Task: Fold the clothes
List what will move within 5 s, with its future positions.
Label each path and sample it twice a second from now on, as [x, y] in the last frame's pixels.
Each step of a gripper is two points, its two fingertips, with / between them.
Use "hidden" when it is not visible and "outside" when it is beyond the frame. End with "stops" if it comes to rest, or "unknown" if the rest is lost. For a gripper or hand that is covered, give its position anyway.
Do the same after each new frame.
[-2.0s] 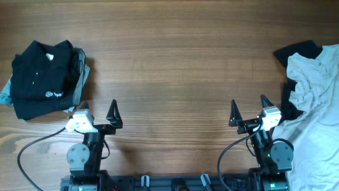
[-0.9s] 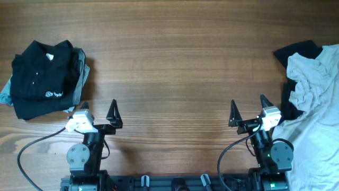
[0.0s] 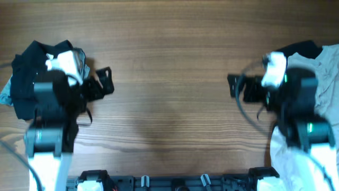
white t-shirt: [315, 126] [315, 126] [315, 126] [315, 126] [315, 126] [315, 126] [315, 126] [314, 124] [278, 121] [214, 129] [207, 124]
robot's left gripper: [81, 77]/[109, 70] [99, 78]/[123, 70] [99, 78]/[124, 70] [99, 78]/[124, 70] [99, 78]/[124, 70] [100, 79]/[124, 71] [100, 79]/[124, 71] [100, 80]/[124, 72] [98, 83]/[123, 74] [52, 73]/[86, 61] [153, 58]/[173, 64]
robot's right gripper: [228, 74]/[254, 75] [277, 46]/[296, 60] [288, 67]/[296, 73] [287, 67]/[294, 72] [296, 64]/[307, 72] [295, 66]/[302, 71] [293, 69]/[299, 74] [305, 70]/[305, 70] [284, 15]/[284, 15] [149, 58]/[168, 47] [215, 50]/[241, 47]

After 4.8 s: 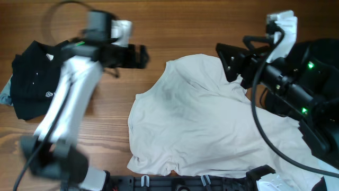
white t-shirt: [214, 127] [196, 118] [177, 108] [159, 99] [161, 94] [157, 89] [154, 86] [160, 83] stops
robot's left gripper: [124, 58]/[149, 59] [169, 61]/[181, 67] [136, 49]/[136, 49] [111, 38]/[118, 38] [150, 51]/[150, 51] [110, 22]/[113, 21] [111, 32]/[122, 30] [120, 55]/[131, 53] [120, 59]/[131, 58] [141, 88]/[144, 87] [120, 103]/[120, 103]
robot's right gripper: [217, 46]/[243, 39] [212, 53]/[237, 51] [218, 51]/[244, 52] [218, 50]/[245, 56] [217, 48]/[245, 54] [229, 46]/[252, 53] [221, 62]/[233, 64] [237, 47]/[237, 47] [255, 35]/[261, 44] [249, 34]/[260, 39] [241, 38]/[252, 41]

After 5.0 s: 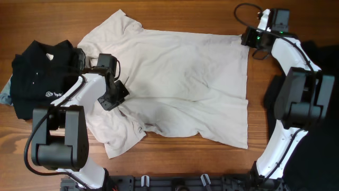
robot's left gripper: [120, 103]/[120, 103] [120, 103]/[120, 103] [120, 103]/[120, 103] [120, 103]/[120, 103] [120, 103]/[121, 102] [128, 95]/[130, 94] [130, 94]/[132, 94] [130, 94]/[132, 93] [130, 94]/[132, 93] [130, 94]/[133, 93] [141, 80]/[143, 80]
robot's right gripper: [241, 38]/[252, 41] [241, 37]/[247, 38] [242, 36]/[242, 36] [258, 29]/[258, 30] [251, 38]/[257, 44] [252, 37]/[253, 37] [247, 39]/[251, 41] [247, 39]/[247, 39] [260, 23]/[260, 23] [276, 25]/[276, 29] [247, 51]/[250, 53]

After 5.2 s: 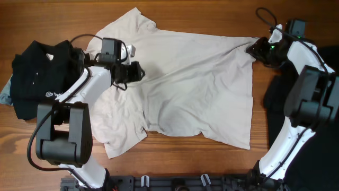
white t-shirt: [167, 84] [167, 84] [157, 75] [162, 74] [166, 73] [167, 73] [167, 73] [165, 77] stops
robot's left gripper: [139, 74]/[145, 72] [132, 66]/[132, 66] [110, 47]/[110, 47] [98, 33]/[103, 31] [90, 55]/[100, 52] [107, 110]/[114, 106] [124, 142]/[133, 137] [124, 148]/[124, 148] [106, 143]/[106, 143] [105, 141]/[105, 141] [105, 141]/[105, 141]
robot's right gripper: [249, 50]/[255, 55] [255, 44]/[265, 51] [238, 71]/[249, 76] [223, 100]/[232, 104] [271, 67]/[275, 71] [257, 75]/[270, 91] [256, 76]/[269, 92] [256, 79]/[270, 95] [264, 102]/[271, 110] [258, 111]/[271, 128] [249, 123]/[257, 134]

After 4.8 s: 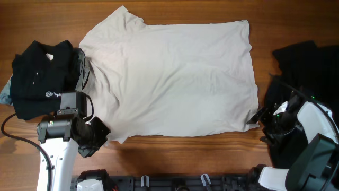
white t-shirt: [165, 80] [165, 80] [165, 78] [165, 76] [166, 72] [165, 68] stops
robot's left gripper: [105, 141]/[105, 141] [105, 141]/[105, 140] [104, 141]/[104, 141] [97, 134]/[97, 134] [101, 101]/[101, 101] [101, 74]/[101, 74] [96, 83]/[105, 79] [108, 75]/[108, 75] [111, 67]/[119, 64] [85, 108]/[96, 101] [92, 106]/[92, 106]
robot's right gripper: [248, 123]/[260, 138] [250, 120]/[260, 131] [265, 111]/[265, 111] [279, 100]/[280, 100] [270, 91]/[270, 92] [260, 69]/[261, 70] [247, 73]/[260, 84] [245, 73]/[258, 83] [245, 73]/[258, 83] [247, 74]/[264, 86] [249, 85]/[263, 96]

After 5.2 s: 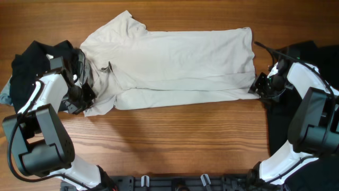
white t-shirt: [164, 67] [173, 71] [174, 72] [174, 72] [174, 72] [174, 72] [175, 72] stops
robot's left gripper: [92, 106]/[92, 106] [93, 107]/[93, 106] [92, 102]/[98, 98] [103, 97]/[109, 94] [111, 94]/[117, 91] [111, 93]/[118, 90] [111, 93]/[118, 90] [122, 90]/[129, 89] [136, 93]/[138, 93] [139, 68]/[139, 68] [127, 74]/[136, 73]
robot's right gripper: [249, 92]/[258, 98] [267, 98]/[275, 104] [256, 88]/[266, 97] [254, 86]/[256, 87] [254, 90]/[257, 94] [251, 80]/[251, 80] [259, 67]/[259, 68] [252, 67]/[260, 78] [255, 64]/[264, 75] stops

